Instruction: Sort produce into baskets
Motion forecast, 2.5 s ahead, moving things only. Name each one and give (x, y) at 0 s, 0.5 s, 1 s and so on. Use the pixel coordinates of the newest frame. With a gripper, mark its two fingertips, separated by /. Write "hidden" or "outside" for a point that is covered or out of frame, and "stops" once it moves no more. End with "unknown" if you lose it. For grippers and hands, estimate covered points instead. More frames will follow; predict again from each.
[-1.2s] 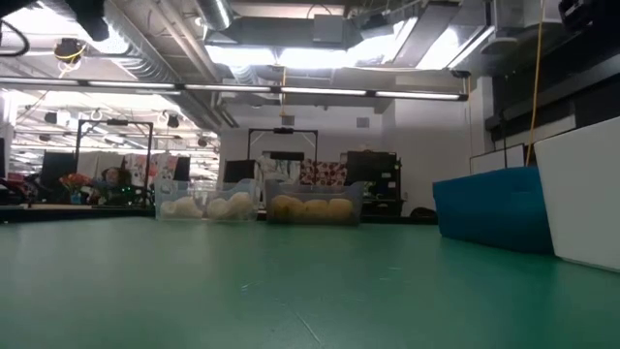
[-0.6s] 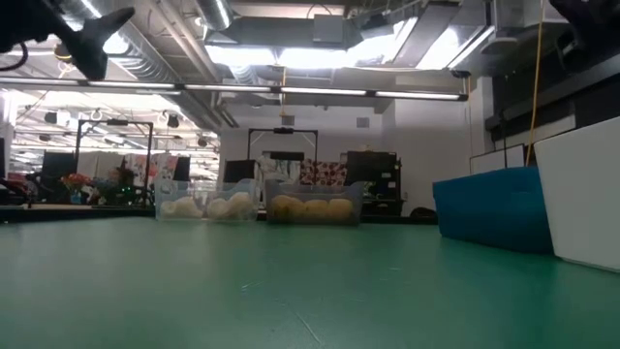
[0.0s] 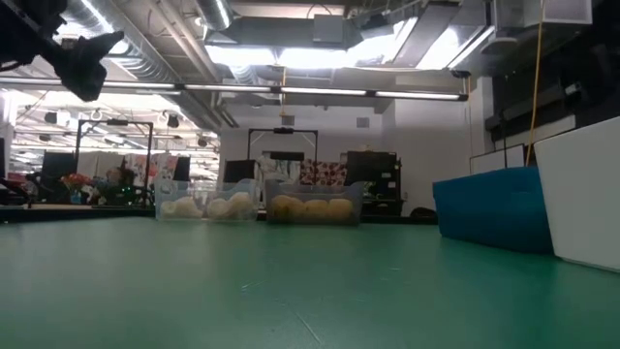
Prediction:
robot's left gripper: (118, 30)/outside (115, 57)/outside stops
robot's right gripper: outside/(571, 48) (618, 27)/(562, 58) stops

